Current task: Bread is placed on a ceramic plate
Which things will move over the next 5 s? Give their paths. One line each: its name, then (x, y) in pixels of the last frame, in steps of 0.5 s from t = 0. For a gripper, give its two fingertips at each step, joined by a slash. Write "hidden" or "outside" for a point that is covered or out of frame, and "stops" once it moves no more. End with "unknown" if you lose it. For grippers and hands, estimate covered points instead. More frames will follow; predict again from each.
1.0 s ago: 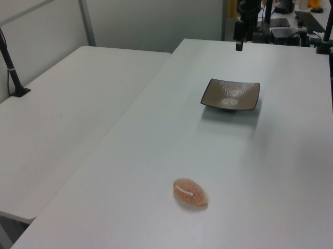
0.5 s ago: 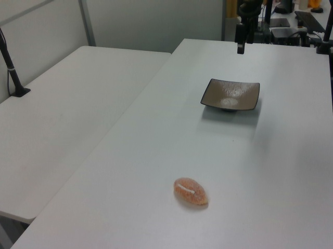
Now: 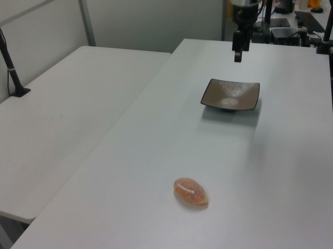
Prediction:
bread roll: (190, 192) (190, 192) (190, 192) (190, 192) (190, 192) (192, 190) (191, 187) (192, 162) (200, 122) (211, 100) (224, 88)
gripper: (245, 52)/(238, 62) (228, 83)/(218, 94) (225, 124)/(213, 138) (215, 153)/(203, 171) (200, 169)/(184, 185) (196, 180)/(182, 196) (191, 184)/(183, 193) (190, 161)/(182, 169) (199, 117)/(191, 125) (210, 97)/(204, 105) (225, 83)/(221, 92)

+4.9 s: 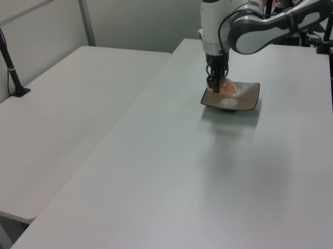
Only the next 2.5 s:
bread roll: (222, 86) (229, 94) (228, 96) stops
gripper: (220, 84)/(216, 92) (228, 91)/(224, 99) (227, 91)/(220, 104) (227, 87)/(218, 102) (231, 64)/(219, 77) (241, 45)/(228, 55)

